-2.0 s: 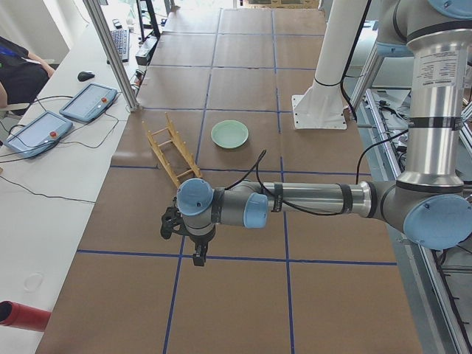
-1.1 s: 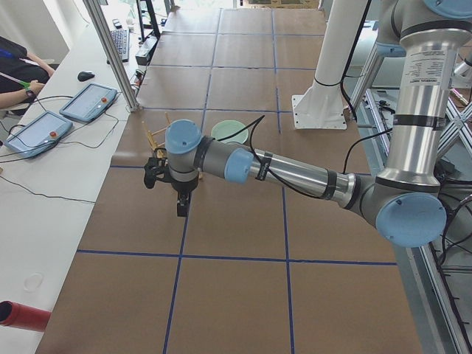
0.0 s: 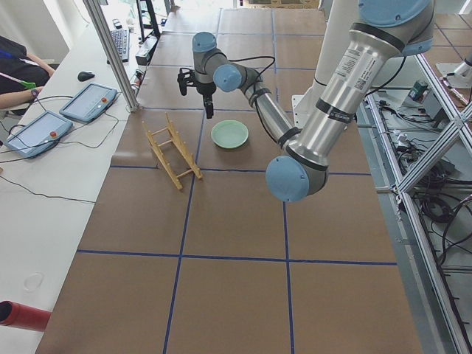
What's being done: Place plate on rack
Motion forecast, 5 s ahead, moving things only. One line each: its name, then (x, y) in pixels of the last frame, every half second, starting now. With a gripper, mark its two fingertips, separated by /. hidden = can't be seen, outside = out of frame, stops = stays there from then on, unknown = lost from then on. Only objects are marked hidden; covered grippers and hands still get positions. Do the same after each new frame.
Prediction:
light green plate: (229, 134) (229, 134) (229, 134) (229, 134) (229, 134) (229, 134) (229, 133) (229, 130) (227, 125) (214, 109) (203, 93)
black robot gripper: (209, 119)/(210, 117) (218, 118)/(218, 116) (226, 118)/(226, 115) (230, 120)/(230, 118) (231, 125)/(231, 122) (232, 126)/(232, 124) (231, 123)/(231, 121) (230, 117)/(230, 116) (227, 110)/(227, 109) (214, 93)/(215, 91) (203, 75)/(204, 73)

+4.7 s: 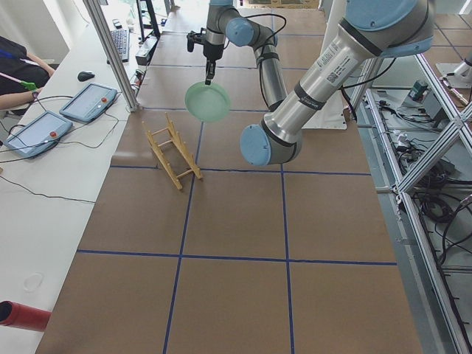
light green plate: (207, 102) (198, 85) (186, 87) (173, 90) (160, 93) (157, 99) (153, 102) (149, 102) (147, 106) (148, 110) (150, 114)
black robot gripper: (208, 85)/(209, 83) (199, 67)/(200, 65) (187, 69)/(188, 67) (176, 73)/(176, 71) (164, 76)/(164, 74) (154, 87)/(154, 85) (148, 93)/(148, 91) (144, 96)/(145, 94) (143, 101)/(144, 98) (144, 105)/(145, 103) (146, 110)/(146, 107)

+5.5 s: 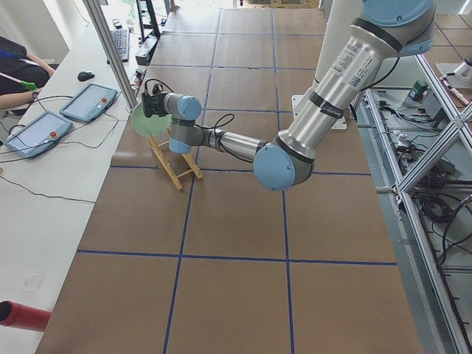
black robot gripper: (147, 114)/(148, 112) (149, 117)/(150, 114) (150, 120)/(151, 117) (153, 126)/(154, 123) (156, 133)/(157, 129) (162, 156)/(163, 152) (171, 203)/(173, 199) (181, 250)/(183, 246) (193, 260)/(194, 256) (205, 269)/(206, 265) (210, 273)/(211, 269)

